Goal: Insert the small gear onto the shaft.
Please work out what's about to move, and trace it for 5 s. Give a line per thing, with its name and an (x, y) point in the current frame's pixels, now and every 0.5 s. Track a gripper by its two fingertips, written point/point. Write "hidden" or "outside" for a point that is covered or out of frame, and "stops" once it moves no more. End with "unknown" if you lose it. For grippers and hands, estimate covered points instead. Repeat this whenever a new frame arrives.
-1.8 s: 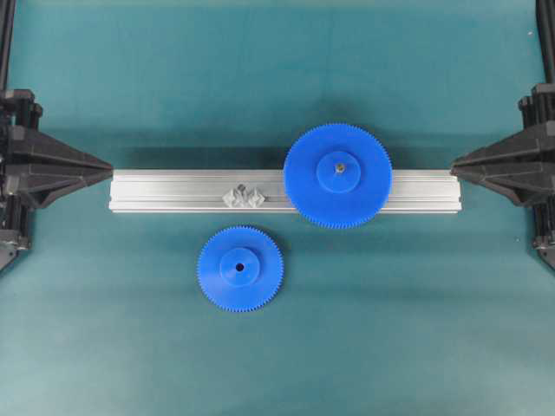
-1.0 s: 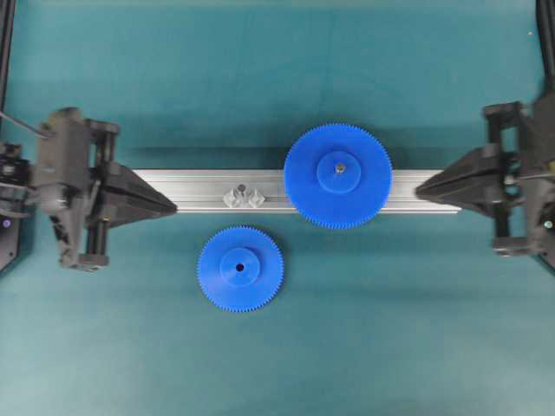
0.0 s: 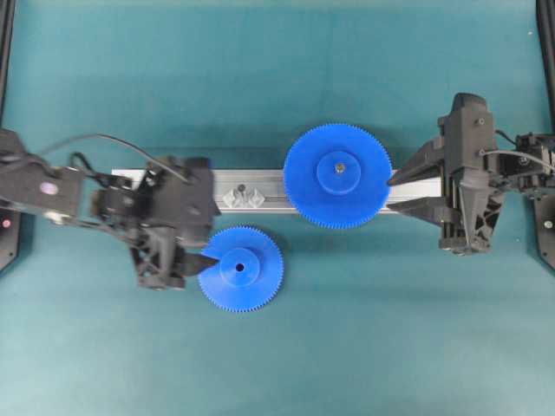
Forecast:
small blue gear: (240, 269) (240, 269) (240, 269) (240, 269) (240, 269) (239, 269) (245, 269) (222, 192) (230, 187) (237, 189) (244, 193)
robot's left gripper: (225, 209)/(220, 268) (248, 223)/(245, 278) (248, 234)/(244, 289) (249, 244)/(245, 299) (253, 246)/(249, 301) (248, 251)/(245, 294) (255, 246)/(252, 292) (233, 170)/(234, 223) (240, 151)/(240, 202) (245, 165)/(246, 212) (252, 170)/(252, 216)

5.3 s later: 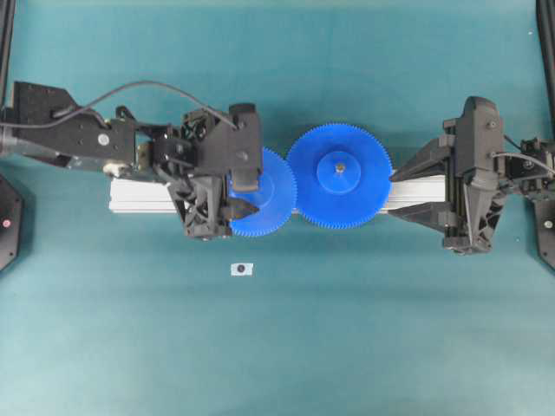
robot's left gripper: (250, 165)/(252, 211) (230, 166)/(232, 211) (232, 164)/(233, 209) (229, 165)/(231, 209) (225, 175)/(228, 219) (231, 170)/(233, 223) (245, 161)/(248, 218) (219, 149)/(222, 210) (183, 154)/(184, 216) (166, 158)/(166, 220) (138, 165)/(137, 226)
robot's right gripper: (389, 217)/(389, 174) (389, 217)/(390, 174) (389, 217)/(390, 174) (389, 217)/(389, 174) (389, 217)/(390, 174) (389, 217)/(390, 174) (389, 216)/(390, 173) (397, 214)/(397, 170) (430, 212)/(429, 167) (471, 213)/(469, 168) (475, 218)/(472, 175)

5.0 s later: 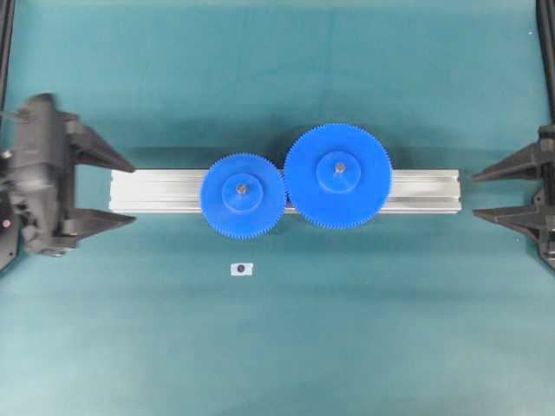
robot's left gripper: (135, 164)/(134, 225) (76, 159)/(70, 222) (83, 178)/(78, 236) stops

